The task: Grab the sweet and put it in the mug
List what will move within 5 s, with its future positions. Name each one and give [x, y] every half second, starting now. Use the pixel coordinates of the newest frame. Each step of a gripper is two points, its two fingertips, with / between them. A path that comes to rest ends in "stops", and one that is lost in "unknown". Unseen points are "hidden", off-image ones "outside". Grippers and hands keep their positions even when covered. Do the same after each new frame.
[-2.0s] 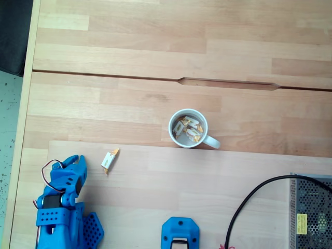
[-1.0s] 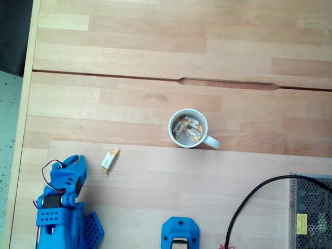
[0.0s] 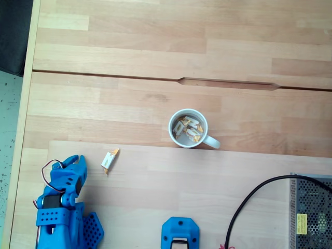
gripper: [82, 157]/[80, 157] [81, 157]/[79, 157] [83, 155]/[82, 154] [78, 154]/[76, 153] [87, 159]/[83, 158] [94, 165]/[78, 159] [103, 173]/[88, 165] [107, 166]/[93, 158] [107, 165]/[93, 157] [107, 163]/[87, 151] [110, 165]/[89, 150]

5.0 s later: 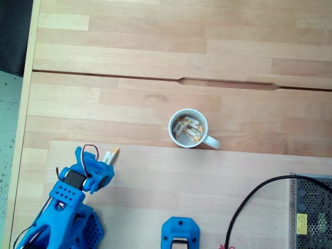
white and gold wrapped sweet: [109, 159] [109, 159] [109, 159] [110, 159] [111, 158] [117, 157] [123, 150] [142, 132] [169, 136] [181, 137] [187, 132]
gripper: [110, 165]/[89, 150] [117, 166]/[96, 149] [119, 167]/[98, 152] [123, 164]/[102, 149] [122, 166]/[110, 157] [122, 166]/[119, 164] [129, 148]/[126, 145] [143, 124]/[139, 120] [174, 140]/[172, 135] [184, 137]/[182, 132] [190, 133]/[188, 128]

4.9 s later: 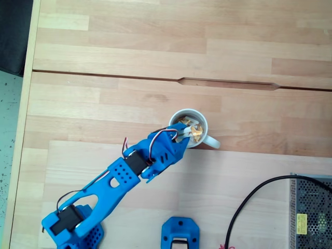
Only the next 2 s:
gripper: [190, 133]/[188, 128] [191, 132]/[186, 119] [171, 137]/[166, 128] [106, 152]/[104, 151] [89, 154]/[87, 153]

